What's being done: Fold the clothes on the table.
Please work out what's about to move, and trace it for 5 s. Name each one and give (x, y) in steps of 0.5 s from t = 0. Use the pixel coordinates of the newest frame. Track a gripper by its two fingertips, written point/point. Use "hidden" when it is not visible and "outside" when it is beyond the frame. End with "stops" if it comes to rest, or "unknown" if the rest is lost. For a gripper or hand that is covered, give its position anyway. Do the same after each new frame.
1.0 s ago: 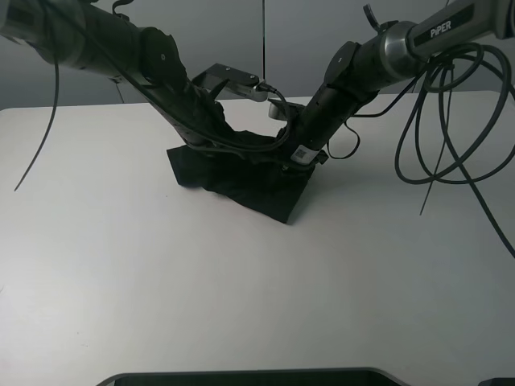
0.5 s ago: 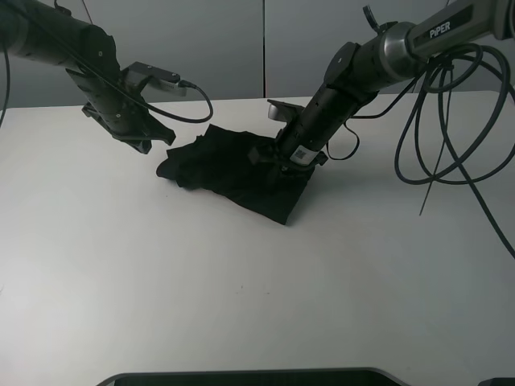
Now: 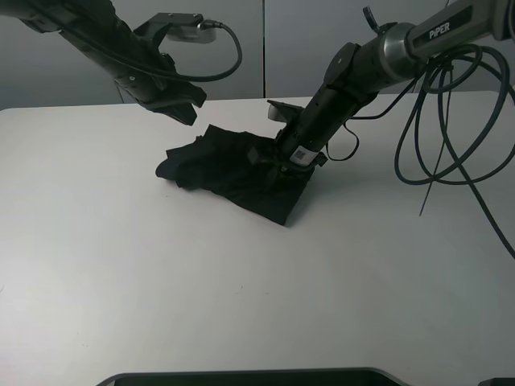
left gripper: (192, 125)/(202, 106) (211, 151)/(222, 140) (186, 106)/(191, 89) (160, 62)/(161, 38) outside outside outside outside outside outside outside

